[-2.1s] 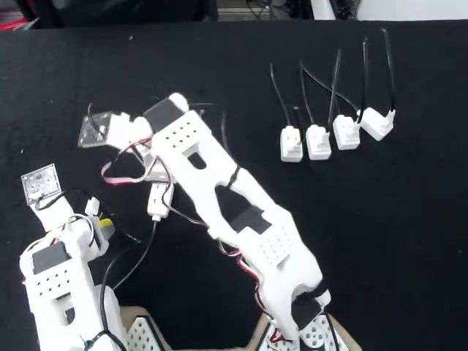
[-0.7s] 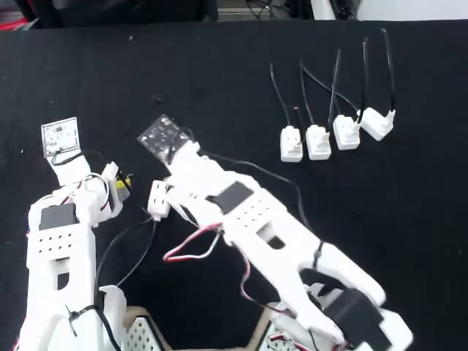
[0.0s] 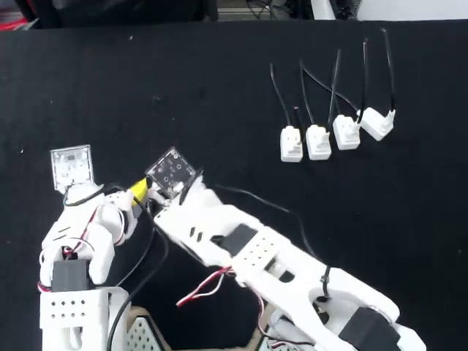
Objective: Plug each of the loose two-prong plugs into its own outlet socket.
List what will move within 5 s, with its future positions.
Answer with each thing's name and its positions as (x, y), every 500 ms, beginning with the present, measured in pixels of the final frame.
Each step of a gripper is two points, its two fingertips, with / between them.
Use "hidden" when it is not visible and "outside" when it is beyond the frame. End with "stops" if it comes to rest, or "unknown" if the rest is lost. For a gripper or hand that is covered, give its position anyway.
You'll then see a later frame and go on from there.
white plug with black cord: (156, 193) (154, 200) (153, 204) (155, 206) hidden hidden hidden hidden hidden hidden hidden
left gripper: (151, 178)/(139, 173) (148, 181)/(135, 175) (147, 184)/(135, 178) (149, 189)/(138, 183) (116, 188)/(105, 185) (124, 228)/(114, 223) (126, 237)/(116, 231) stops
right gripper: (152, 200)/(160, 191) (151, 206)/(159, 197) (149, 210)/(158, 200) (151, 212)/(159, 202) (166, 195)/(173, 186) (166, 187)/(171, 179) (165, 186)/(169, 177) (163, 191)/(168, 182) stops

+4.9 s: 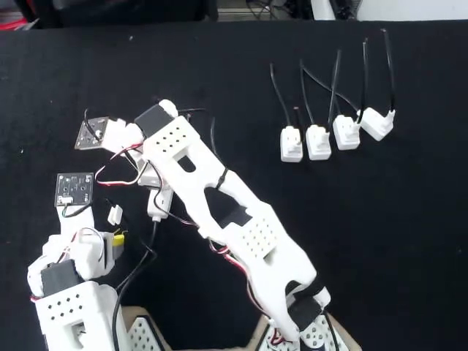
white outlet socket with black cord: (159, 202) (161, 203) (167, 196) (173, 186) (176, 179) (177, 173) (178, 171) (178, 173) (209, 155) (249, 141) (261, 141)
white plug with black cord: hidden hidden (180, 183) (182, 180) (184, 175) (184, 170) hidden hidden (233, 144) (252, 142) (264, 143)
right gripper: (162, 192)/(167, 184) (163, 194)/(167, 185) (171, 189)/(177, 181) (178, 180)/(185, 174) (179, 174)/(189, 167) (178, 167)/(193, 158) (177, 169)/(193, 158) (177, 176)/(190, 163) (207, 159)/(219, 150) (245, 143)/(258, 140) (257, 144)/(271, 141)

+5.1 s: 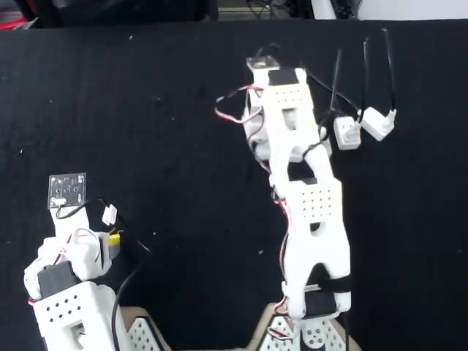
left gripper: (122, 237)/(113, 231) (122, 237)/(113, 231) (122, 237)/(113, 231) (126, 237)/(116, 231) (141, 234)/(132, 228) (144, 227)/(137, 224) (154, 239)/(148, 235) (154, 245)/(148, 242) stops
right gripper: (257, 144)/(271, 142) (247, 128)/(271, 124) (263, 101)/(285, 96) (288, 98)/(309, 93) (337, 178)/(355, 178) (319, 206)/(328, 206) (308, 219)/(315, 220) (305, 226)/(312, 227) stops

